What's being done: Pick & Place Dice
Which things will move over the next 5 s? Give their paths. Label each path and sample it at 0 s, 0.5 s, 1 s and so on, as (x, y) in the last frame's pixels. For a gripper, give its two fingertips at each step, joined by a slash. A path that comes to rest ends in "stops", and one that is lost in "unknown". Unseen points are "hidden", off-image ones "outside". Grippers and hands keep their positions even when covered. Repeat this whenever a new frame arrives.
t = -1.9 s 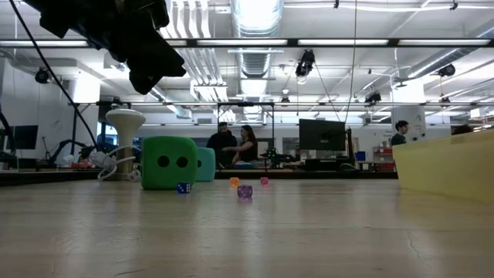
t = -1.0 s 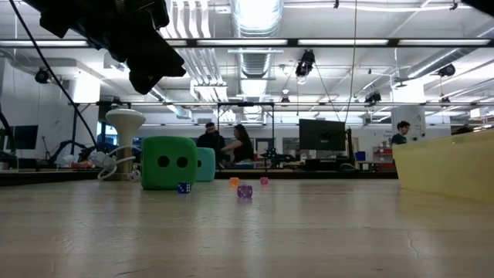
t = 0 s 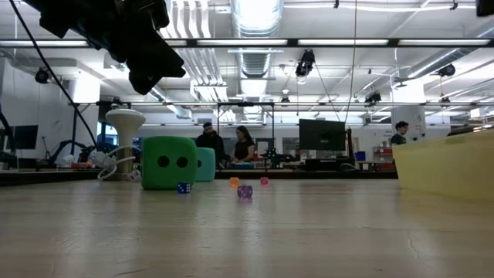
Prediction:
robot's left gripper: (184, 74)/(182, 65) (184, 74)/(182, 65) (184, 75)/(182, 66) (184, 75)/(182, 66) (184, 75)/(182, 66) (183, 75)/(181, 66) (182, 77)/(180, 68) (183, 81)/(180, 75) (184, 104)/(181, 100) (171, 114)/(166, 110) (168, 117)/(164, 115)
robot's right gripper: outside outside outside outside outside outside outside (433, 65)/(431, 74) (433, 66)/(432, 75) (413, 44)/(412, 60) (412, 43)/(410, 59)

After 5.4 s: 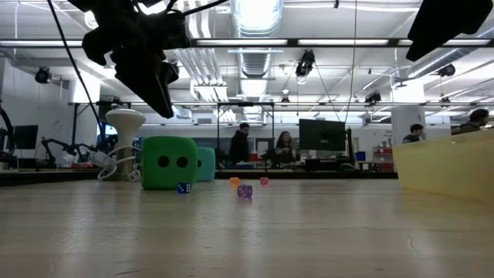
robot's left gripper: (171, 117)/(167, 116) (165, 121)/(161, 120) (162, 122)/(157, 121) (162, 125)/(156, 125) (187, 159)/(178, 162) (190, 160)/(179, 163) (184, 168)/(173, 171) (194, 175)/(185, 179) (191, 177)/(182, 180) (186, 172)/(177, 174) (186, 184)/(177, 186)

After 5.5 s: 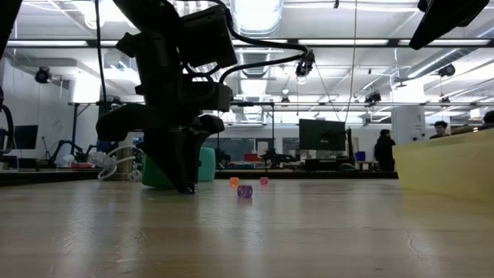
small blue die: (189, 188) (190, 188) (188, 188) (186, 188) (183, 188) (183, 188) (183, 188) (183, 188) (184, 188) (184, 188) (196, 167)
large green foam die: (169, 162) (168, 162) (156, 161) (139, 160) (105, 162) stops
robot's left gripper: (191, 191)/(183, 194) (193, 191)/(185, 194) (200, 196)/(192, 200) (198, 194)/(193, 196) (196, 191)/(188, 194) (192, 177)/(182, 180) (185, 184)/(170, 187) (188, 186)/(172, 191) (186, 187)/(171, 191) (188, 187)/(175, 191) (186, 194)/(174, 197)
robot's right gripper: (427, 27)/(414, 47) (428, 26)/(414, 47) (432, 24)/(418, 45) (438, 32)/(421, 52) (439, 32)/(421, 52) (446, 29)/(426, 51) (465, 20)/(440, 45) stops

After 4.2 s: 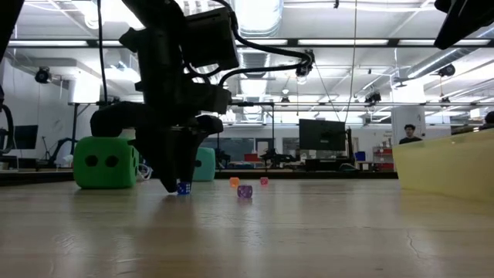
small blue die: (184, 188) (184, 188) (204, 153) (224, 118) (244, 83) hidden hidden hidden hidden hidden hidden
robot's left gripper: (186, 187)/(172, 191) (188, 188)/(175, 192) (185, 194)/(175, 197) (183, 193)/(180, 194) (247, 87)/(248, 83) outside outside outside outside outside outside
robot's right gripper: (464, 22)/(440, 47) (464, 22)/(440, 47) (463, 22)/(440, 47) (433, 15)/(416, 38) (390, 4)/(378, 13) outside outside outside outside outside outside

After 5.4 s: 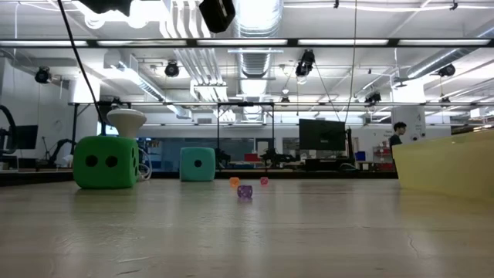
robot's left gripper: outside outside (233, 31)/outside (227, 63)/(224, 38) (237, 109)/(237, 92) (235, 119)/(234, 104) (233, 121)/(232, 106) (234, 121)/(231, 106) (240, 161)/(236, 156) (246, 186)/(237, 190) (247, 187)/(236, 195)
robot's right gripper: outside outside (428, 39)/(426, 41) outside outside outside outside outside outside/(486, 113) stops

